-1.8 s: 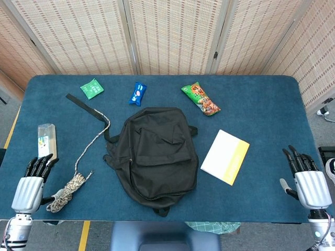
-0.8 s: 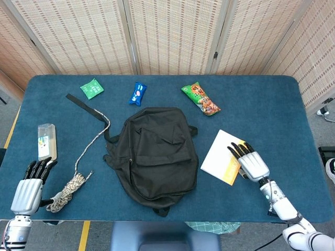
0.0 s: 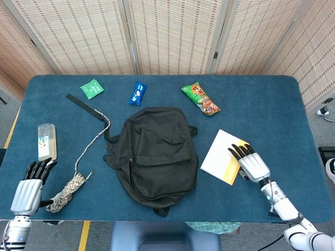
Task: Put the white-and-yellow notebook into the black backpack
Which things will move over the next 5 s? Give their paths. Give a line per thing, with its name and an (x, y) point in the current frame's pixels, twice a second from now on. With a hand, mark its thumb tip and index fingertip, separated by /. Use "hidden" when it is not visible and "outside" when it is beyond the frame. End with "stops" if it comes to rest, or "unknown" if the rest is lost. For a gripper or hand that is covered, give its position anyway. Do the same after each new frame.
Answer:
white-and-yellow notebook: (225, 157) (224, 156) (222, 154) (215, 150) (212, 146) (211, 143) (212, 141) (213, 143) (219, 143) (228, 136) (236, 128)
left robot hand: (60, 192)/(57, 162) (60, 193)/(56, 162) (60, 193)/(55, 163) (59, 195)/(54, 163) (59, 195)/(54, 163) (59, 195)/(53, 163) (60, 194)/(55, 163) (63, 192)/(61, 162) (76, 190)/(80, 159) (98, 191)/(109, 162) (120, 198)/(136, 172)
right robot hand: (240, 171)/(228, 149) (237, 169)/(224, 148) (234, 168)/(221, 145) (227, 161)/(215, 138) (220, 158)/(206, 134) (214, 156)/(197, 136) (214, 154)/(204, 141) (218, 156)/(214, 148) (227, 155)/(225, 150) (238, 151)/(236, 145) (248, 147)/(245, 141)

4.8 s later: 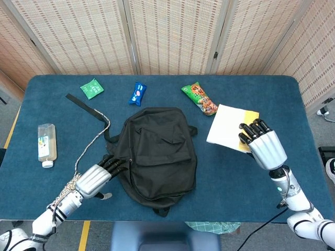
white-and-yellow notebook: (233, 129) (239, 128) (241, 129) (243, 130) (242, 132) (242, 132) (242, 133) (241, 133) (239, 136) (222, 153) (203, 175)
left robot hand: (111, 195)/(126, 168) (131, 200)/(148, 177) (143, 200)/(160, 176) (147, 196)/(163, 172) (143, 193)/(158, 169) (146, 194)/(162, 170) (150, 192)/(161, 169) (152, 181)/(158, 165) (150, 175)/(156, 162) (146, 159)/(149, 150) (141, 138)/(140, 130)
right robot hand: (245, 147)/(242, 141) (251, 147)/(248, 141) (253, 148)/(251, 141) (255, 149)/(253, 142) (254, 150)/(252, 144) (254, 151)/(252, 144) (254, 151)/(252, 145) (254, 151)/(252, 145) (253, 154)/(250, 148) (242, 172)/(238, 166) (230, 192)/(225, 188)

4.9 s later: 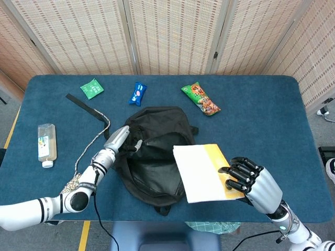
white-and-yellow notebook: (206, 173) (183, 184) (163, 180) (158, 172) (160, 164) (158, 159) (162, 152) (160, 152) (160, 152) (161, 156) (161, 158)
left robot hand: (141, 141)/(141, 132) (137, 124)/(136, 117) (137, 122)/(136, 114) (136, 120)/(136, 113) (136, 120)/(136, 113) (136, 121)/(136, 113) (133, 120)/(134, 114) (134, 121)/(134, 114) (133, 122)/(134, 115) (133, 123)/(134, 115) (137, 130)/(136, 113)
right robot hand: (234, 191)/(228, 187) (207, 198)/(202, 193) (179, 190)/(173, 185) (169, 181)/(162, 176) (167, 175)/(161, 169) (162, 169)/(156, 164) (165, 162)/(160, 156) (161, 162)/(157, 156) (159, 164)/(151, 150) (163, 168)/(152, 151) (191, 169)/(178, 150)

